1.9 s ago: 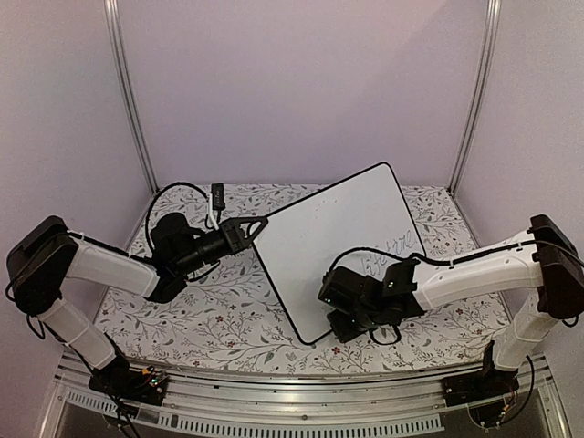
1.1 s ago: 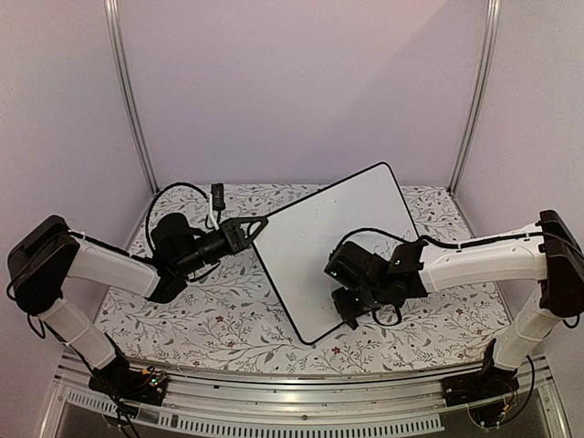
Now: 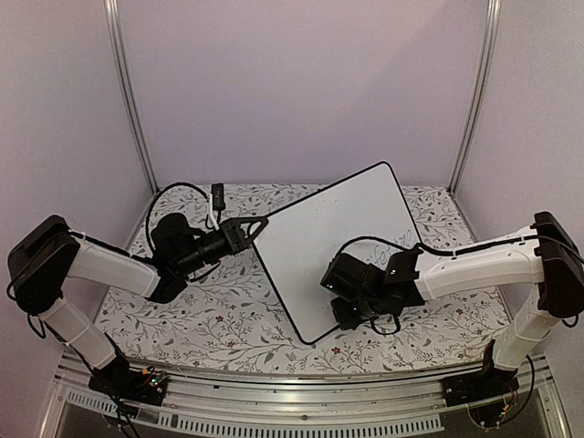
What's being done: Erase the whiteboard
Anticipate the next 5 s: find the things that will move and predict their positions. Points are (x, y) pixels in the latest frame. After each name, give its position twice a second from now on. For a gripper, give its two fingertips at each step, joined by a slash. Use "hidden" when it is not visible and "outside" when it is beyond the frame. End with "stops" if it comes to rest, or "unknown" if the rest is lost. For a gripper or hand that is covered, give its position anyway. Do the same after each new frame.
green and black eraser: (343, 312) (345, 295) (346, 292) (345, 310) (349, 296) (347, 300) (345, 319) (346, 319) (351, 297) (358, 285) (367, 298)
robot's right gripper: (341, 311)/(349, 308) (345, 293)/(354, 290) (336, 290)/(344, 287) (342, 312)/(350, 310) (346, 288)/(354, 286) (345, 310)/(353, 308) (340, 320)/(349, 318) (342, 325)/(350, 323) (350, 295)/(358, 294) (354, 279)/(362, 277) (366, 302)/(373, 300)

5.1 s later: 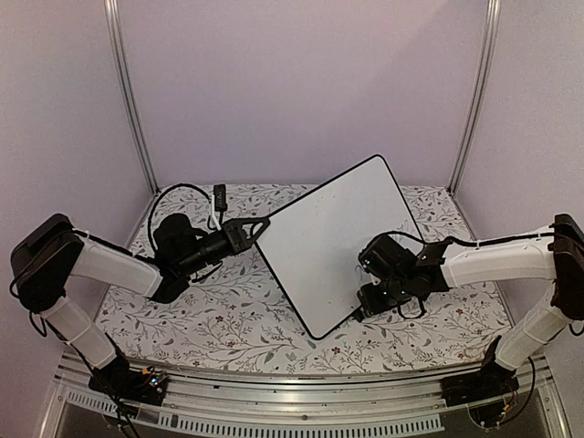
green and black eraser: (368, 299) (364, 276) (369, 284) (366, 278) (367, 270) (375, 278) (375, 268) (380, 276) (375, 260) (384, 264) (386, 264)
robot's right gripper: (366, 302)/(373, 300) (360, 268)/(368, 266) (371, 293)/(379, 291) (361, 274)/(369, 272) (364, 271)/(372, 270) (372, 285)/(379, 283) (369, 265)/(376, 264) (379, 283)/(386, 282) (371, 259)/(378, 258) (387, 275)/(394, 275) (375, 252)/(383, 252)

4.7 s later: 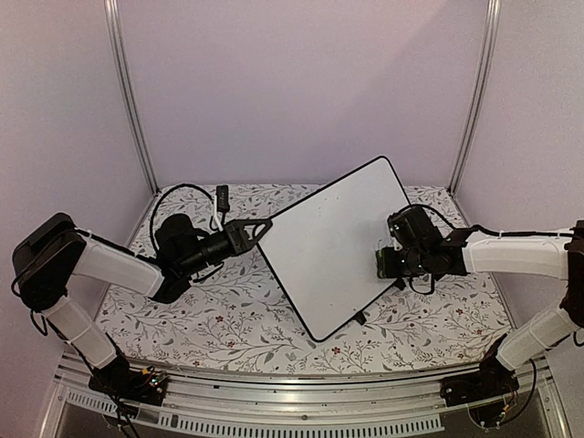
green and black eraser: (385, 263) (387, 265) (388, 269) (384, 276) (381, 283) (384, 276) (388, 274) (388, 264) (389, 254) (394, 265) (392, 256)
robot's right gripper: (382, 263)/(389, 263) (377, 252)/(384, 252) (381, 268)/(389, 268) (369, 261)/(376, 260) (377, 284)/(384, 284) (381, 269)/(388, 269) (386, 279)/(393, 279) (385, 262)/(391, 262) (384, 243)/(391, 243) (393, 277)/(400, 276) (389, 247)/(396, 247)

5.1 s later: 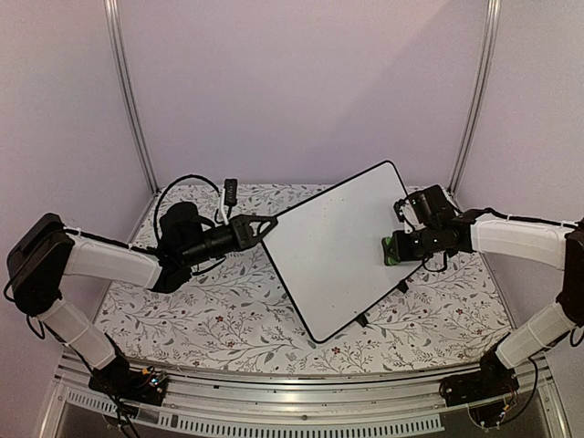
green and black eraser: (391, 251) (395, 278) (393, 280) (393, 272) (387, 281) (381, 291) (382, 270) (399, 275) (401, 272) (400, 256) (402, 264)
robot's right gripper: (387, 252)/(394, 252) (391, 278)/(398, 278) (387, 285)/(394, 285) (393, 262)/(401, 262) (392, 271)/(399, 271) (376, 293)/(384, 291) (380, 271)/(388, 269) (396, 275)/(404, 274) (396, 283)/(403, 283) (396, 259)/(402, 260) (394, 257)/(401, 257)

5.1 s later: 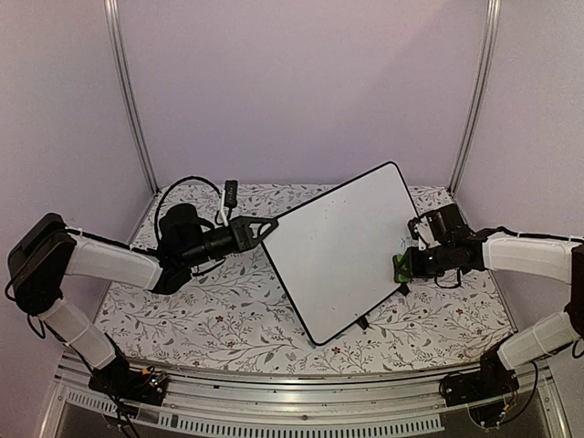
green and black eraser: (402, 268) (401, 266) (398, 257) (397, 274) (406, 255) (409, 267) (410, 252) (413, 261) (414, 264) (412, 249) (416, 269)
robot's right gripper: (398, 269)/(404, 269) (396, 265)/(403, 266) (393, 259)/(399, 259) (390, 280)/(396, 280) (401, 250)/(408, 250) (406, 276)/(412, 276) (406, 259)/(413, 259) (408, 255)/(415, 255) (411, 270)/(418, 271) (408, 247)/(415, 248) (411, 270)/(418, 271)

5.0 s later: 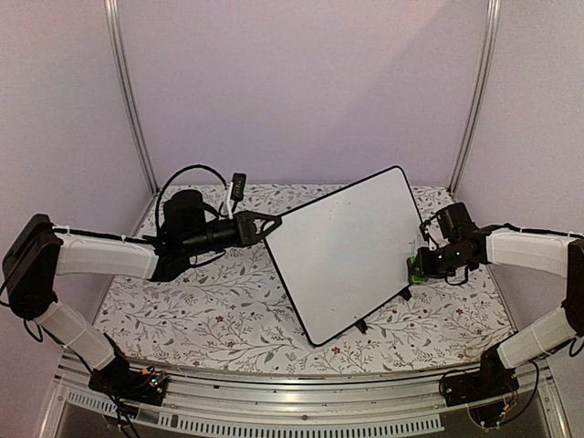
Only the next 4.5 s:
green and black eraser: (416, 270) (412, 253) (411, 251) (413, 259) (415, 251) (417, 250) (419, 246) (421, 256) (421, 253) (421, 259)
robot's right gripper: (411, 270)/(417, 271) (406, 244)/(412, 245) (407, 258)/(413, 259) (409, 256)/(415, 257) (411, 250)/(417, 251) (413, 257)/(419, 259) (414, 237)/(420, 239) (418, 264)/(424, 265) (415, 234)/(421, 236) (418, 260)/(424, 262)

